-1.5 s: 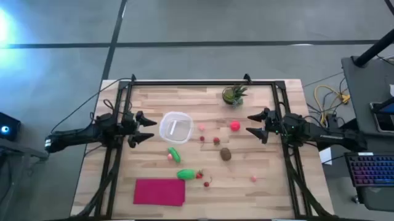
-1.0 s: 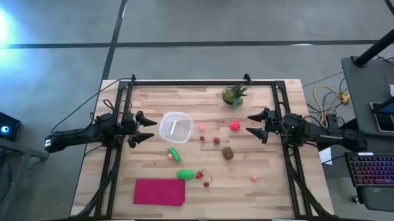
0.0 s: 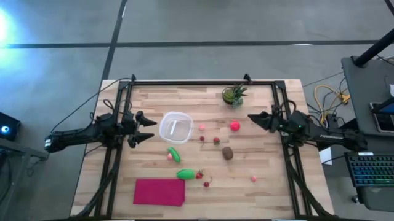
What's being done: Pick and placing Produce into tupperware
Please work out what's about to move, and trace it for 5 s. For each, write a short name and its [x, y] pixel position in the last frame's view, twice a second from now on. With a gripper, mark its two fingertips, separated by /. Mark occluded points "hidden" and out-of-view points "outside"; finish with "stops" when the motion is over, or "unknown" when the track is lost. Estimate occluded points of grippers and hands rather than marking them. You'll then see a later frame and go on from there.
robot's left gripper: [156, 124]/[154, 134] [156, 124]/[154, 134] [156, 124]/[154, 134] [156, 124]/[154, 134] [151, 118]/[143, 124] [144, 111]/[135, 118] stops
robot's right gripper: [250, 118]/[247, 115] [246, 119]/[244, 118] [248, 112]/[261, 106] [241, 114]/[252, 104] [242, 110]/[253, 102] [240, 113]/[251, 104] [235, 119]/[247, 112] [234, 128]/[244, 119] [232, 131]/[239, 122] stops

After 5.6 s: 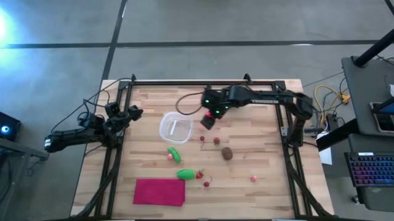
red toy apple: [210, 115] [186, 119] [183, 120] stops
robot's left gripper: [143, 111]/[134, 117] [144, 111]/[134, 118] [143, 112]/[134, 118] [147, 116]/[140, 124] [143, 118]/[143, 130] [137, 114]/[137, 126] [132, 110]/[133, 123] [134, 110]/[136, 122] [134, 110]/[135, 123] [133, 115]/[134, 127] [133, 115]/[135, 127]
robot's right gripper: [204, 123]/[210, 117] [183, 127]/[187, 120] [181, 127]/[186, 117] [181, 118]/[186, 106] [194, 126]/[197, 114] [206, 124]/[208, 112] [202, 129]/[204, 118] [201, 132]/[204, 120] [201, 131]/[203, 122] [198, 125]/[199, 121] [204, 129]/[205, 122]

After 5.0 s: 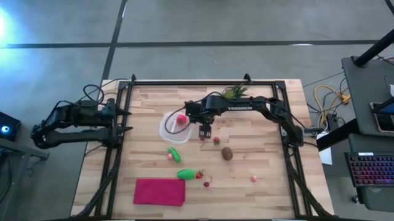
robot's right gripper: [205, 129]/[205, 122] [203, 130]/[203, 121] [202, 130]/[202, 122] [202, 129]/[202, 124] [196, 128]/[197, 124] [186, 129]/[187, 124] [186, 131]/[186, 121] [208, 136]/[210, 127] [226, 141]/[236, 134] [224, 150]/[237, 144] [223, 156]/[236, 150]

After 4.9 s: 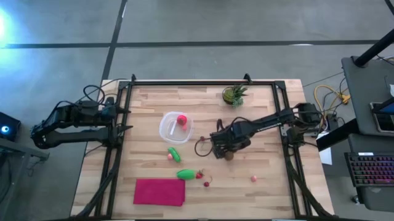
brown kiwi: [228, 154] [230, 153] [230, 153] [221, 153] hidden [182, 134] stops
robot's right gripper: [222, 155]/[234, 150] [224, 156]/[236, 152] [225, 155]/[234, 151] [214, 154]/[223, 150] [184, 135]/[190, 130] [178, 137]/[185, 131] [199, 135]/[207, 123] [232, 158]/[242, 149] [244, 173]/[258, 172] [248, 177]/[262, 179] [249, 178]/[258, 179]

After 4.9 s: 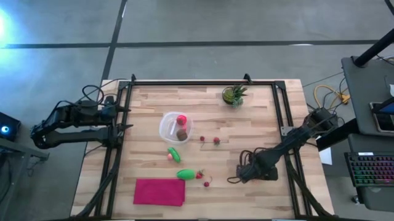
robot's right gripper: [249, 177]/[259, 178] [251, 180]/[259, 180] [250, 181]/[259, 182] [252, 181]/[256, 182] [252, 180]/[259, 180] [249, 177]/[257, 178] [250, 176]/[254, 177] [216, 151]/[219, 151] [188, 131]/[190, 129] [182, 130]/[185, 127] [202, 131]/[207, 122]

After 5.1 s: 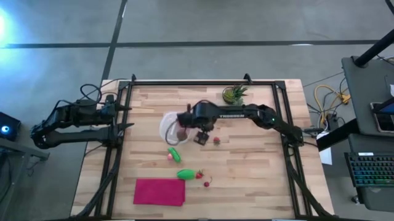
red toy strawberry: [217, 141] [217, 141] [217, 141] [217, 141] [217, 141] [218, 142] [213, 137] [208, 130] [195, 123] hidden [167, 134]
robot's right gripper: [207, 135]/[211, 125] [216, 136]/[223, 129] [216, 138]/[225, 135] [213, 140]/[222, 137] [213, 140]/[220, 138] [215, 141]/[220, 139] [216, 142]/[220, 140] [211, 133]/[217, 132] [183, 123]/[188, 121] [170, 128]/[174, 125] [171, 127]/[177, 121]

